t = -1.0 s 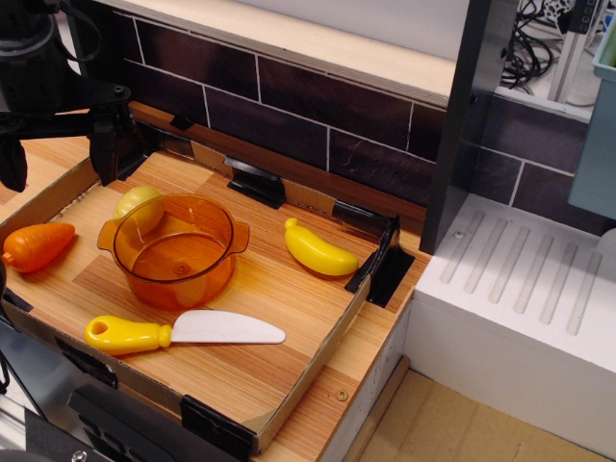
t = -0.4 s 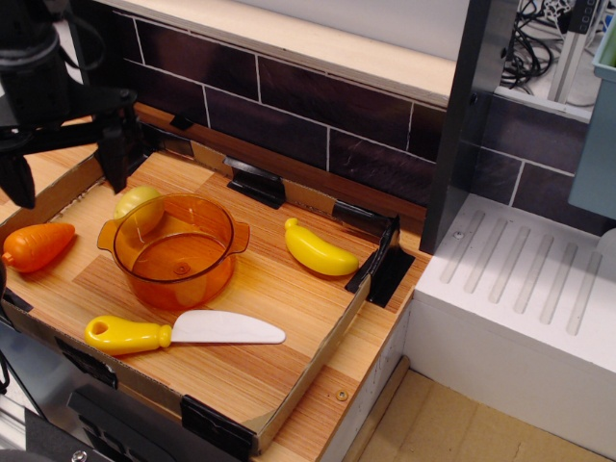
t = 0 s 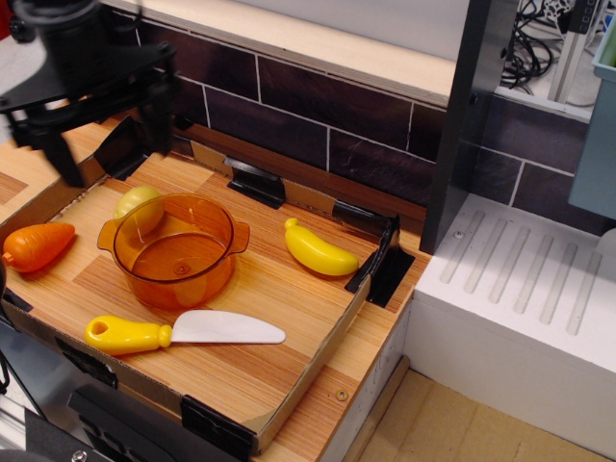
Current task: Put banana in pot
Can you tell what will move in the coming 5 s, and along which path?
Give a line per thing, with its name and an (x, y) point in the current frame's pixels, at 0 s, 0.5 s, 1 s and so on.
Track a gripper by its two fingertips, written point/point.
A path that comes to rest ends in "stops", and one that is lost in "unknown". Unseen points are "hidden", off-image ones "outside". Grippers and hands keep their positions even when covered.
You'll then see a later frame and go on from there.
yellow toy banana: (319, 250) (319, 250) (319, 250) (319, 250) (319, 250) (317, 247) (309, 231) (260, 200) (176, 204) (176, 247) (175, 272)
black robot gripper: (77, 185)/(163, 154) (204, 189)/(258, 140) (292, 224)/(332, 173) (323, 276)/(363, 230) (314, 300)/(354, 256) (314, 293)/(349, 252) (311, 264)/(333, 236) (258, 235)/(283, 205) (170, 240)/(199, 209) (157, 247)/(201, 203) (152, 224)/(208, 172)

